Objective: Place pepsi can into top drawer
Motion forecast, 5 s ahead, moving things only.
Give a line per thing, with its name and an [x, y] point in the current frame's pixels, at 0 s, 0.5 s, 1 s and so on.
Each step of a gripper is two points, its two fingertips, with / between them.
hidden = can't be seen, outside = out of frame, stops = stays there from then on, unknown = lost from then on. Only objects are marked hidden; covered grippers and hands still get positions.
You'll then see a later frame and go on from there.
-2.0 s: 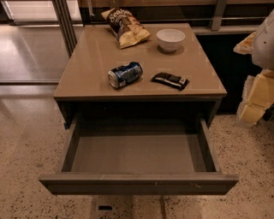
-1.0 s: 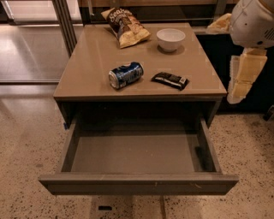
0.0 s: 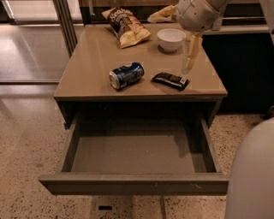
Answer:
robot gripper: [148, 20]/[185, 73] [135, 26]/[168, 76] [132, 29]/[159, 78] [133, 31]/[155, 80] [130, 38]/[149, 84] [125, 47]/[143, 90] [122, 54]/[140, 92] [123, 62]/[139, 91] [125, 65]/[137, 90] [126, 67]/[135, 90] [125, 66]/[133, 87]

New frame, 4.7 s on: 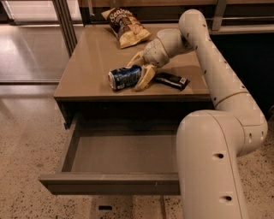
blue pepsi can: [125, 78] [123, 76] [128, 74] [137, 72] [146, 70] [149, 94] [148, 101] [152, 108] [160, 122] [164, 129] [165, 131]
robot gripper: [127, 68]/[135, 89] [124, 65]/[132, 85] [130, 63]/[136, 84] [139, 60]/[143, 84] [149, 56]/[150, 84] [153, 81]/[152, 107] [153, 88]/[151, 113] [158, 97]/[154, 121] [166, 113]/[161, 134] [168, 122]/[163, 140] [170, 125]/[164, 142]

